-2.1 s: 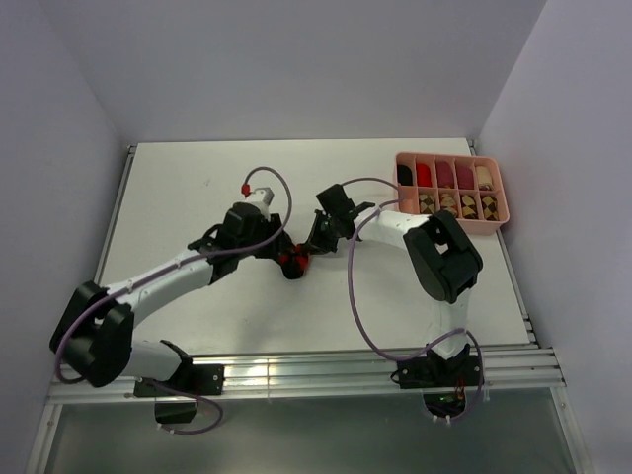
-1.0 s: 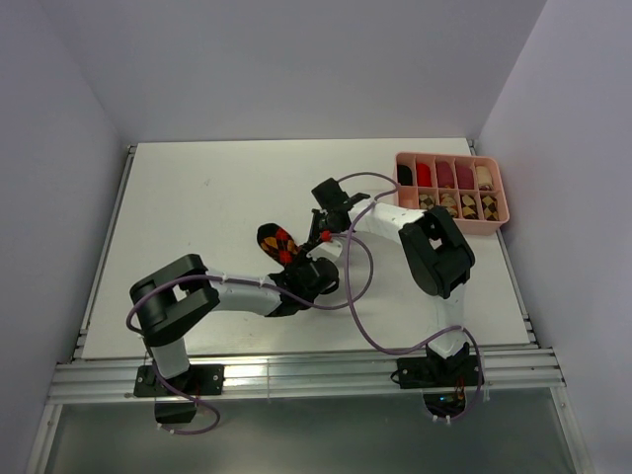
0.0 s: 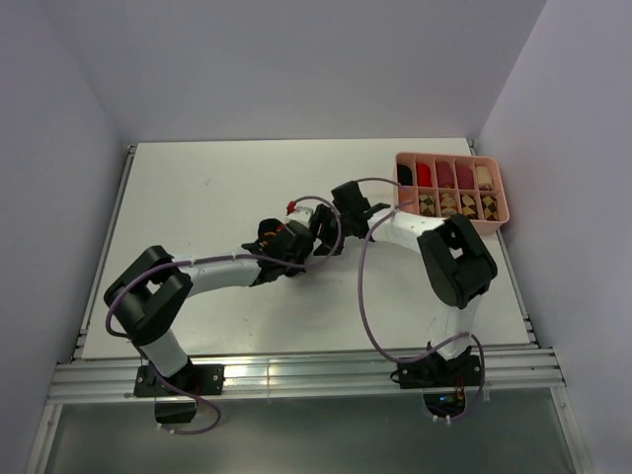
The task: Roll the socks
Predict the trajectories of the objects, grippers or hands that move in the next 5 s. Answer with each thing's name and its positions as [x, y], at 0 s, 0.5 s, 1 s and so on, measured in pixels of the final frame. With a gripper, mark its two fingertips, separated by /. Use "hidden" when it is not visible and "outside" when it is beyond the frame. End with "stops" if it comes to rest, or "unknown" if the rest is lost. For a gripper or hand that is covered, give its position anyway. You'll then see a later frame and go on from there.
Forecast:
black, red and orange argyle socks: [283, 246] [286, 248] [286, 245] [286, 243] [285, 242] hidden [289, 251] [293, 246] [292, 241] [296, 238] [302, 242]
robot's left gripper: [300, 259]/[300, 259] [297, 253]/[297, 253] [291, 250]/[291, 250] [289, 247]/[289, 247] [275, 252]/[284, 247] [289, 252]/[312, 260] [296, 255]/[313, 264] [306, 260]/[307, 260] [296, 243]/[297, 244] [297, 240]/[298, 240] [303, 245]/[304, 244]
robot's right gripper: [300, 244]/[315, 252] [308, 244]/[323, 256] [302, 242]/[316, 255] [294, 236]/[305, 247] [298, 241]/[298, 242] [304, 249]/[307, 250] [305, 253]/[308, 254] [308, 250]/[314, 253] [319, 233]/[334, 246] [309, 238]/[324, 251] [303, 229]/[315, 240]

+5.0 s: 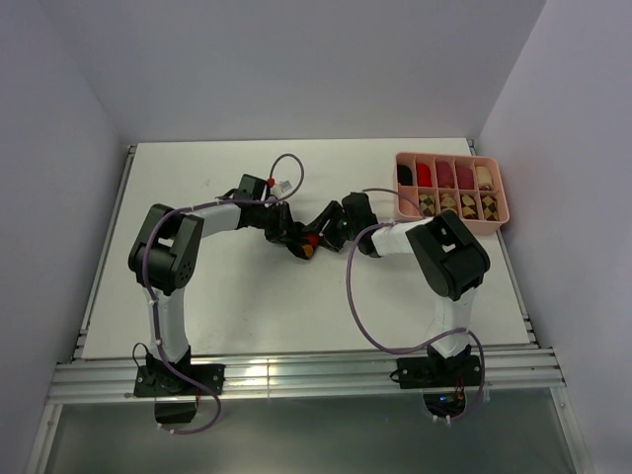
black, red and orange argyle socks: [302, 242] [302, 247] hidden [308, 252] [306, 251] [302, 248] [299, 244] [297, 244] [296, 246] [304, 243] [350, 208]
robot's left gripper: [303, 245]/[304, 245] [295, 252]/[305, 248] [298, 242]/[318, 249] [304, 256]/[321, 265] [308, 257]/[313, 259] [303, 251]/[308, 251] [298, 247]/[302, 246] [299, 250]/[301, 247] [299, 252]/[300, 249] [291, 256]/[301, 246] [253, 237]/[272, 228]
robot's right gripper: [304, 230]/[315, 240] [311, 241]/[311, 242] [316, 247]/[318, 248] [316, 250]/[319, 251] [315, 246]/[318, 247] [316, 225]/[331, 237] [310, 235]/[323, 247] [298, 236]/[310, 248] [296, 241]/[300, 244] [300, 239]/[302, 240] [328, 218]/[332, 219]

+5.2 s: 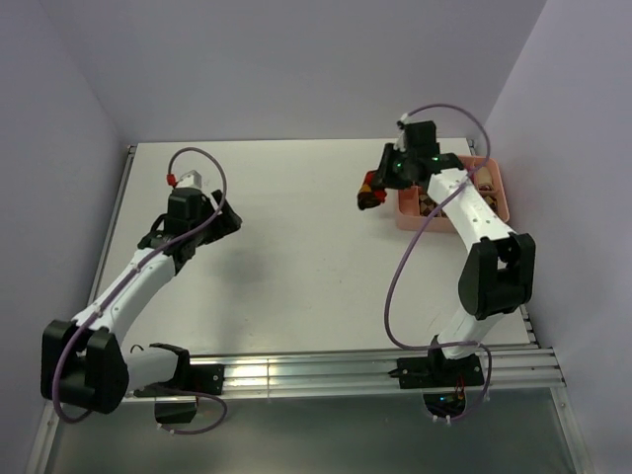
black, red and orange argyle socks: [371, 191] [412, 185] [408, 193] [407, 199] stops
robot's left gripper: [216, 230]/[239, 220] [174, 237]/[202, 225] [167, 237]/[195, 225] [166, 237]/[195, 225] [166, 237]/[195, 225] [166, 237]/[195, 225] [166, 237]/[194, 225] [165, 237]/[194, 225] [164, 235]/[192, 223] [138, 204]/[171, 188] [83, 197]/[124, 172]
robot's right gripper: [374, 183]/[379, 184] [423, 169]/[429, 169] [407, 186]/[413, 186] [409, 190]/[414, 191] [405, 204]/[410, 206] [403, 204]/[412, 206] [406, 194]/[418, 198] [410, 196]/[414, 197] [408, 194]/[418, 198] [467, 138]/[504, 156] [518, 189]/[560, 213]

